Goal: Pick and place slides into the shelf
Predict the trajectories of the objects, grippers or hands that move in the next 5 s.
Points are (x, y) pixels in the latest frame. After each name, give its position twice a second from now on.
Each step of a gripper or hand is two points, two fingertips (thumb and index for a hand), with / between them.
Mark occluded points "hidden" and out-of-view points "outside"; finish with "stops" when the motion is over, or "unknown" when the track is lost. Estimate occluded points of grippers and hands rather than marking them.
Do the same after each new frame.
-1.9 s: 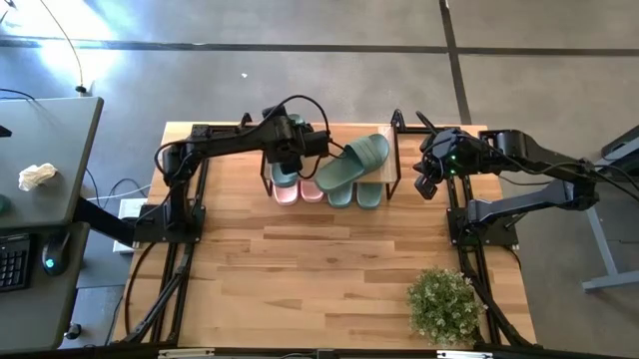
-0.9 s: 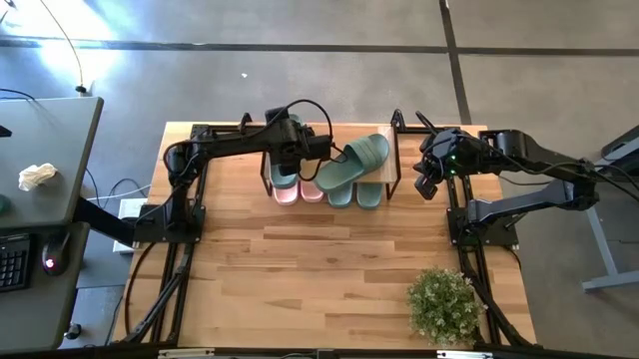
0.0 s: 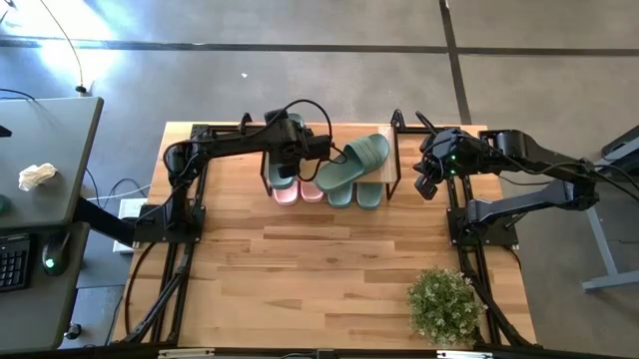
robot's left gripper: (277, 134)/(280, 144) (278, 136)/(280, 149) (279, 139)/(282, 153) (280, 146)/(284, 160) (308, 208)/(300, 227) (320, 285)/(303, 294) (357, 294)/(339, 302) (387, 256)/(376, 270) (365, 192)/(357, 207) (286, 108)/(285, 127) (237, 121)/(242, 138)
robot's right gripper: (414, 168)/(414, 168) (414, 168)/(414, 168) (414, 167)/(414, 167) (413, 167)/(413, 167) (389, 158)/(389, 158) (378, 161)/(378, 161) (384, 150)/(384, 150) stops

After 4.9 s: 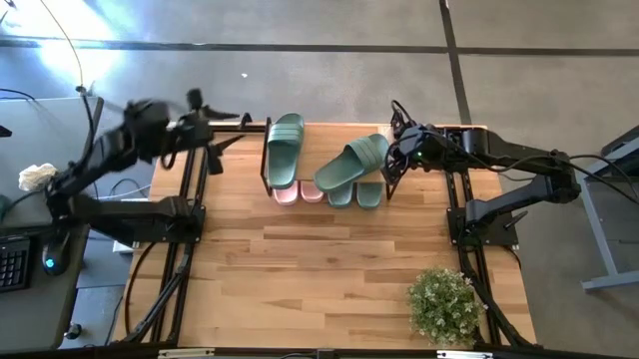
green slide sandal: (352, 163) (352, 163) (352, 163) (352, 163) (352, 162) (352, 162) (352, 161) (331, 138) (318, 133) (318, 146) (316, 148)
robot's left gripper: (243, 116)/(247, 134) (222, 138)/(228, 153) stops
robot's right gripper: (388, 151)/(388, 151) (369, 146)/(371, 144) (346, 152)/(354, 145) (350, 160)/(357, 154) (351, 157)/(359, 149) (360, 159)/(368, 150) (364, 149)/(364, 148) (349, 125)/(349, 125) (322, 111)/(322, 111) (320, 128)/(320, 128) (316, 133)/(316, 133)

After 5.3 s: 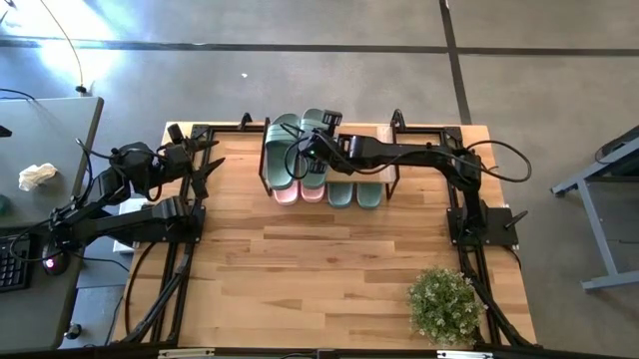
robot's right gripper: (314, 134)/(314, 134) (313, 136)/(313, 136) (310, 143)/(311, 138) (310, 144)/(312, 136) (311, 141)/(315, 133) (318, 147)/(322, 139) (333, 153)/(333, 153) (332, 156)/(332, 156) (328, 150)/(328, 150) (333, 145)/(333, 145) (374, 132)/(374, 132)

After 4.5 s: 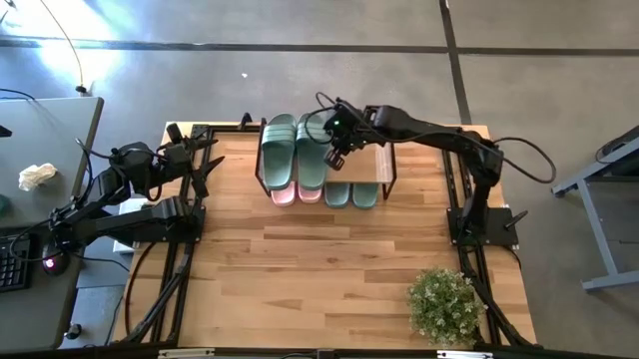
robot's left gripper: (220, 142)/(227, 156) (221, 142)/(227, 157) (224, 148)/(229, 163) (224, 148)/(229, 163) (223, 147)/(229, 162) (223, 146)/(228, 161) (223, 146)/(228, 161) (224, 147)/(229, 162) (179, 120)/(185, 140) (129, 111)/(140, 132) (121, 125)/(133, 141)
robot's right gripper: (333, 145)/(333, 145) (374, 132)/(374, 132) (378, 187)/(378, 187) (372, 216)/(372, 216) (363, 218)/(363, 218) (364, 205)/(364, 205) (362, 206)/(362, 206) (338, 214)/(338, 214) (422, 129)/(422, 129) (477, 129)/(477, 129) (484, 138)/(484, 138)

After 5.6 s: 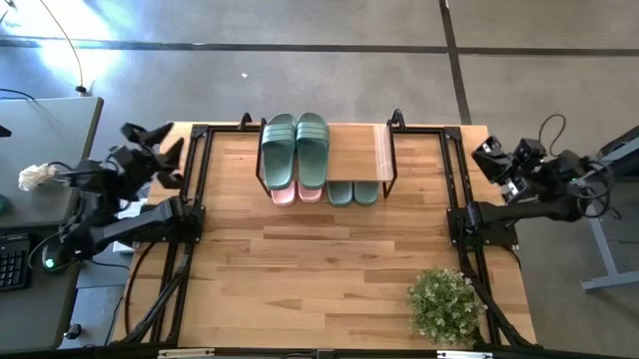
human hand: outside outside outside outside outside outside outside outside (19, 286)/(38, 261) (23, 279)/(41, 254) (31, 266)/(46, 241)
robot's left gripper: (174, 123)/(184, 136) (211, 135)/(219, 147) (225, 143)/(232, 154) (236, 153)/(243, 164) (248, 172)/(252, 185) stops
robot's right gripper: (472, 153)/(472, 153) (439, 170)/(439, 170) (425, 181)/(425, 181) (417, 186)/(417, 186) (407, 189)/(407, 189) stops

